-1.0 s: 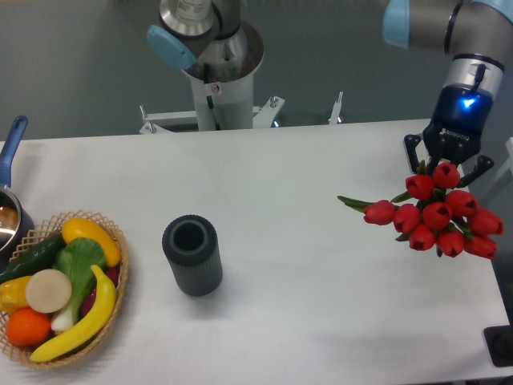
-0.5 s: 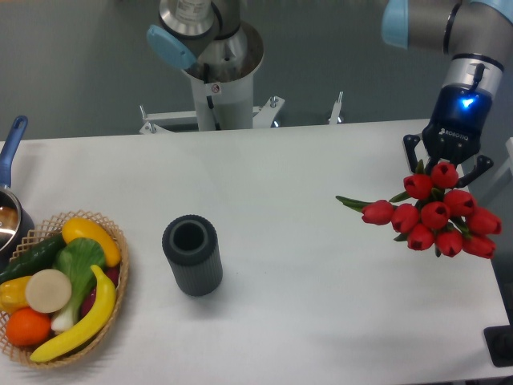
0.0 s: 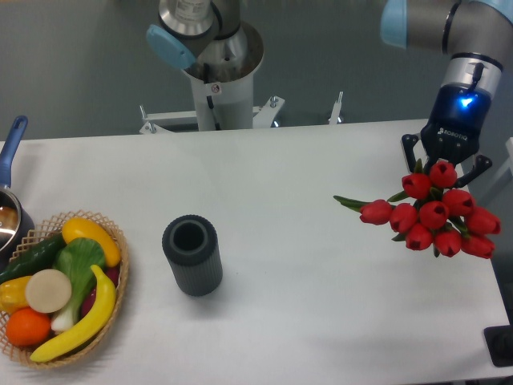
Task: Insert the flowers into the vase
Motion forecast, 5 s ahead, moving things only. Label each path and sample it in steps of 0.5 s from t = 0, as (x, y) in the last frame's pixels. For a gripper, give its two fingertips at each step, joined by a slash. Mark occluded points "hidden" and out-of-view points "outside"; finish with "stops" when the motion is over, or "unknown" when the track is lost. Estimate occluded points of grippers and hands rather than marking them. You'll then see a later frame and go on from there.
red tulip bouquet: (430, 210) (429, 205) (397, 195) (319, 175) (236, 145) (178, 128) (163, 136) (157, 151) (157, 167) (162, 186) (167, 204)
gripper: (434, 208)/(418, 203) (433, 207)/(417, 201) (413, 209)/(397, 203) (328, 216)/(314, 206) (248, 190)/(236, 179) (197, 171)/(186, 160) (181, 180)/(171, 168) (173, 191)/(164, 179) (177, 209)/(168, 196) (181, 220)/(172, 207) (184, 229)/(175, 217)

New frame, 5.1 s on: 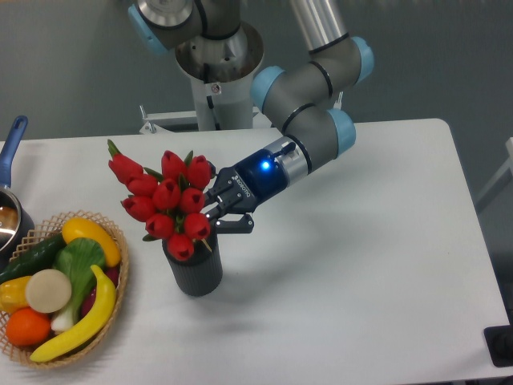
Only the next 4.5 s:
red tulip bouquet: (168, 208) (166, 211) (164, 215) (162, 220) (161, 224) (159, 226) (160, 226) (166, 226) stops
gripper: (184, 232)/(176, 220) (185, 237)/(177, 225) (182, 235)/(174, 224) (179, 241)/(171, 229) (179, 240)/(170, 227) (182, 242)/(170, 224) (199, 246)/(174, 213) (220, 240)/(188, 203) (322, 204)/(279, 181) (448, 146)/(394, 140)

